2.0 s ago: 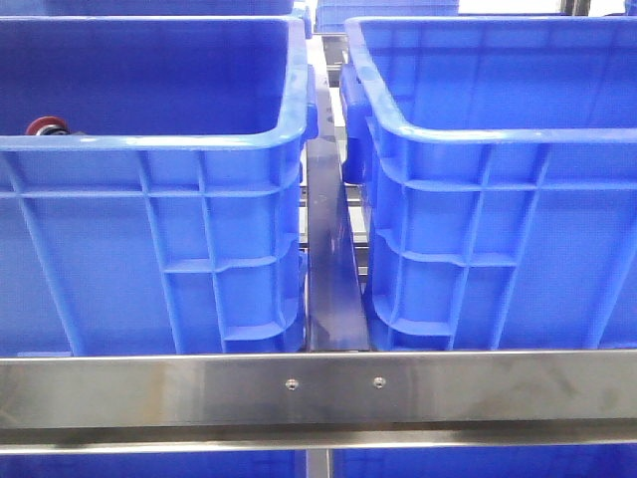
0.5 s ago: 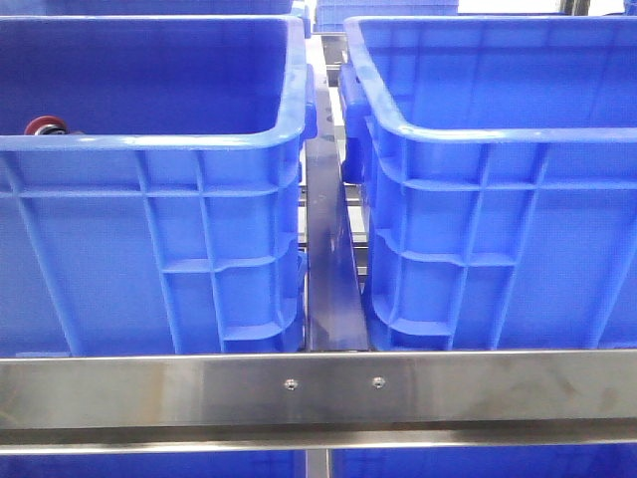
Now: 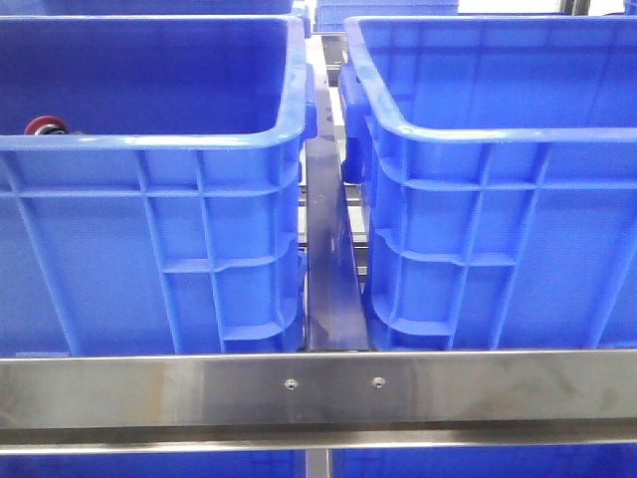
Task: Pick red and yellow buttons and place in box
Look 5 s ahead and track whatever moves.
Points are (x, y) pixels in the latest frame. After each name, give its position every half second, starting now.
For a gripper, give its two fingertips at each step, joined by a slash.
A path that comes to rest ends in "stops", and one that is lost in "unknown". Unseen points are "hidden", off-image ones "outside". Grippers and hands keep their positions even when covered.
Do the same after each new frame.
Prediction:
red push button: (55, 135) (55, 135) (55, 135) (55, 135) (55, 135) (55, 135) (55, 135) (34, 115) (31, 76) (36, 35) (40, 2)
left gripper: outside outside (93, 20)/(3, 72) (102, 37)/(8, 81) (97, 88)/(5, 116) (106, 136)/(16, 154) (93, 140)/(26, 153) (70, 129)/(10, 140) outside outside outside

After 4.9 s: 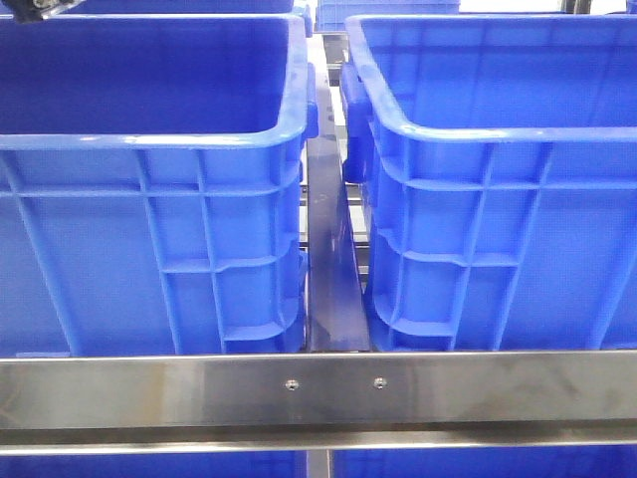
red push button: (40, 2) hidden hidden hidden hidden hidden hidden hidden hidden hidden (151, 0)

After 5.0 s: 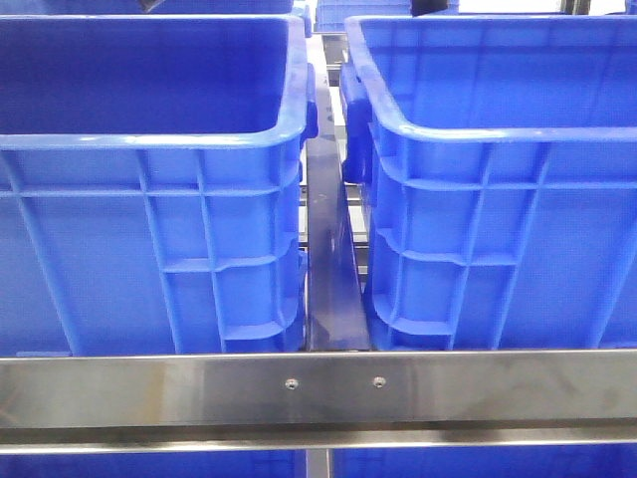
red push button: (151, 0) hidden hidden (480, 114) (483, 137) (490, 141) hidden hidden hidden hidden hidden
right gripper: outside outside outside (484, 93)/(505, 127) (487, 117)/(509, 152) (494, 121)/(519, 159) (497, 115)/(534, 162) (504, 92)/(542, 137) outside outside outside

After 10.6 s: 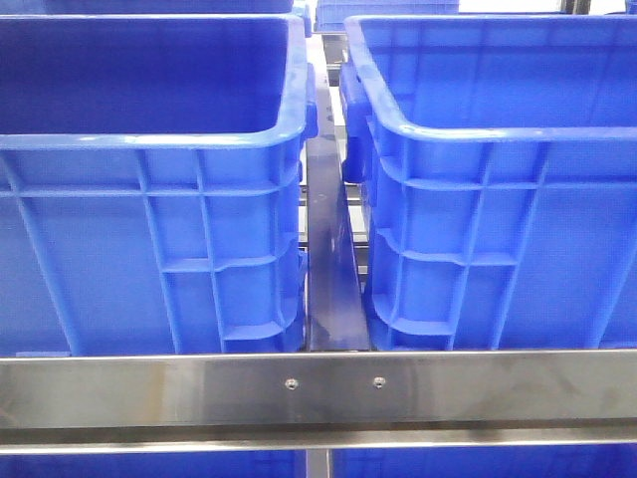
yellow push button: hidden hidden (173, 2) (247, 8) stops
right gripper: outside outside outside outside outside outside outside (408, 0)/(406, 6) (362, 0)/(360, 20) (337, 0)/(335, 7) (321, 0)/(320, 2)

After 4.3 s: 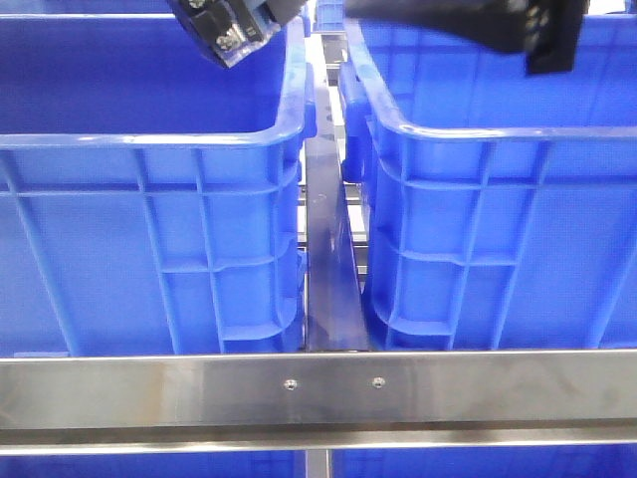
yellow push button: (247, 8) (247, 8) (248, 9) (250, 11) (273, 23) (288, 25) (314, 0) hidden (556, 30) (535, 94) (532, 110)
right gripper: (346, 0)/(345, 10) (322, 0)/(320, 3) (319, 0)/(320, 2) (315, 0)/(319, 0) (325, 0)/(332, 13) (334, 0)/(342, 16) outside outside (563, 0)/(577, 33) (535, 64)/(549, 101) (530, 83)/(548, 117)

